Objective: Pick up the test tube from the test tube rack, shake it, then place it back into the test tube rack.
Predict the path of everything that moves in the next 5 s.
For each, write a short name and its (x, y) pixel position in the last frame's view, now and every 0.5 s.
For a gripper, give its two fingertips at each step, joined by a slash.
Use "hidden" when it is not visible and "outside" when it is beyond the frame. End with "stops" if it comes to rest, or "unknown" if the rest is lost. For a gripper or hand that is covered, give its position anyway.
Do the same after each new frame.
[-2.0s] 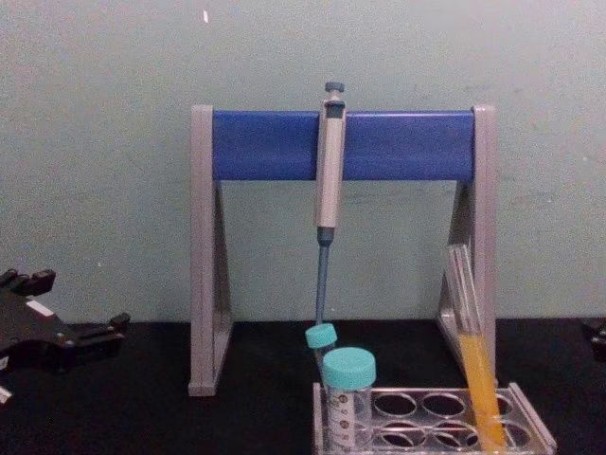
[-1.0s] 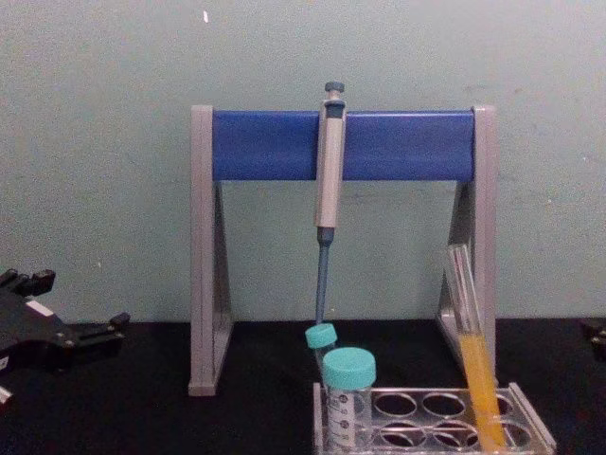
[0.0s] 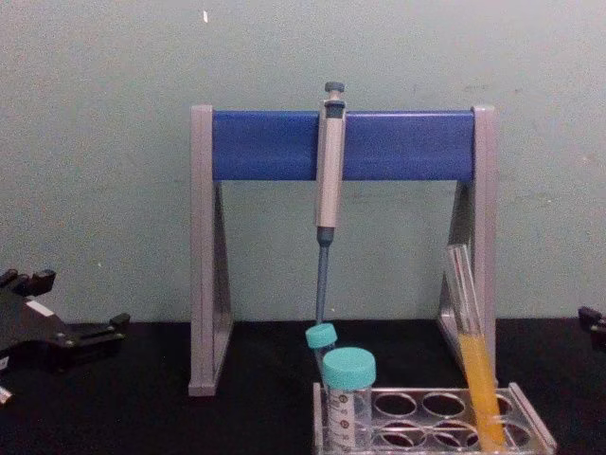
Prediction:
robot's right gripper: (588, 317)/outside (580, 304)/outside (583, 316)/outside (563, 345)/outside (495, 360)/(553, 317) (464, 358)/(521, 320) (443, 360)/(499, 325) (431, 358)/(487, 325) (425, 358)/(481, 325) (427, 356)/(479, 325) (440, 348)/(468, 332)

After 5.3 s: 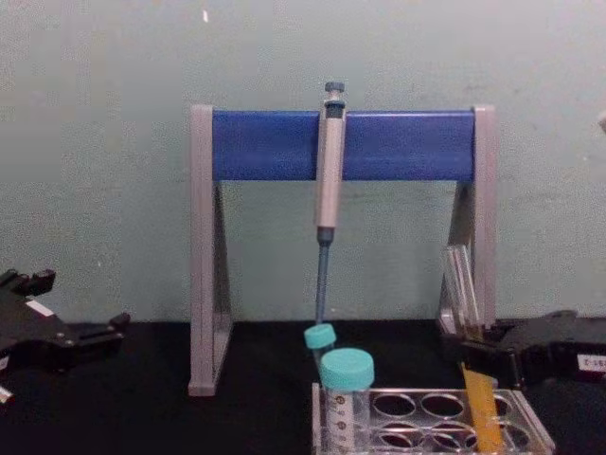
glass test tube with orange liquid: (473, 356) (475, 356) (481, 354) (487, 340) (490, 308) (488, 272) (484, 257) (480, 260) (456, 246) (441, 233) (475, 233)
robot's right gripper: (450, 344)/(463, 336) (450, 344)/(463, 336) (459, 342)/(473, 334) (463, 321)/(476, 313) (467, 287)/(481, 281) (471, 248)/(485, 242) (461, 235)/(474, 229) (460, 236)/(474, 230) (426, 232)/(439, 226) (421, 208)/(433, 204) (461, 212)/(473, 208)

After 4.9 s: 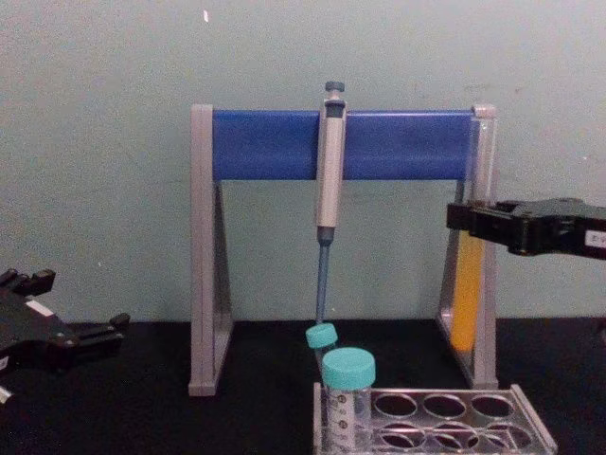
glass test tube with orange liquid: (472, 234) (490, 230) (438, 242) (426, 237) (430, 235) (425, 240) (420, 246) (431, 234) (448, 240) (467, 249) (465, 253)
robot's right gripper: (453, 212)/(465, 208) (466, 211)/(478, 205) (408, 228)/(420, 221) (392, 215)/(405, 209) (445, 213)/(457, 207) (453, 232)/(464, 224) (397, 227)/(409, 219) (404, 215)/(416, 209) (448, 217)/(460, 210) (444, 229)/(457, 222) (442, 232)/(454, 225)

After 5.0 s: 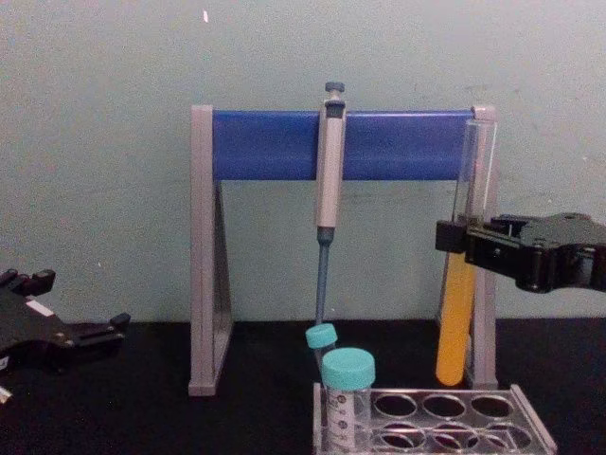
glass test tube with orange liquid: (465, 253) (464, 252) (464, 254) (464, 256) (466, 269) (465, 277) (460, 286) (454, 295) (450, 308) (448, 321) (450, 335)
robot's right gripper: (442, 232)/(454, 225) (441, 232)/(453, 225) (441, 231)/(453, 224) (440, 236)/(451, 227) (445, 250)/(456, 242) (444, 257)/(455, 249) (440, 267)/(451, 259) (434, 277)/(445, 269) (430, 288)/(440, 279) (426, 303)/(437, 293) (427, 318)/(438, 308)

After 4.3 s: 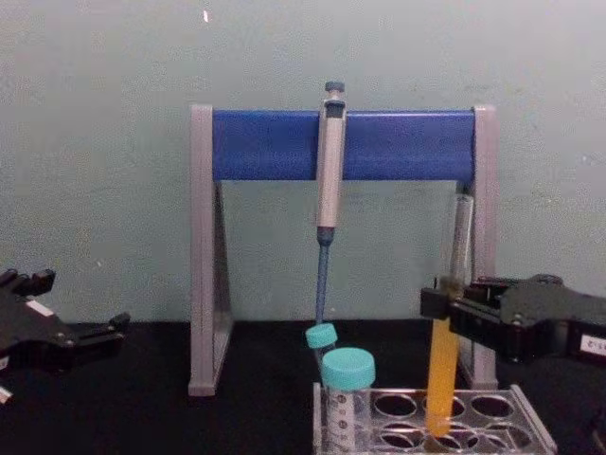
glass test tube with orange liquid: (448, 316) (449, 329) (451, 343) (450, 352) (451, 358) (452, 361) (445, 359) (433, 355) stops
robot's right gripper: (426, 297)/(437, 288) (427, 314)/(438, 304) (430, 326)/(440, 316) (428, 336)/(438, 326) (429, 344)/(439, 334) (430, 348)/(440, 338) (428, 350)/(441, 337) (416, 360)/(449, 327) (412, 365)/(454, 323) (421, 338)/(466, 302) (468, 300)/(522, 273)

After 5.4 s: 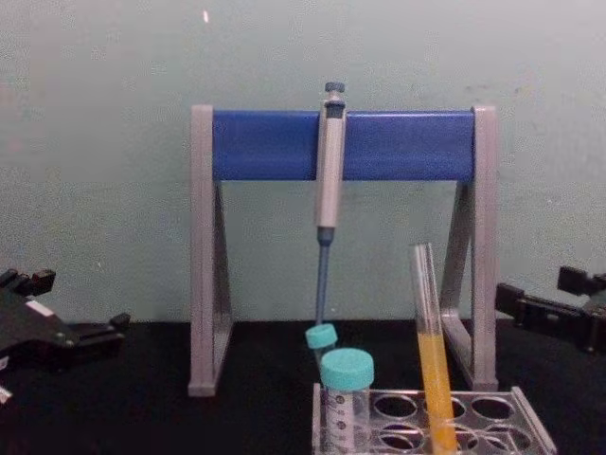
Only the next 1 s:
robot's right gripper: (503, 296)/(566, 276) (520, 317)/(591, 300) (535, 324)/outside

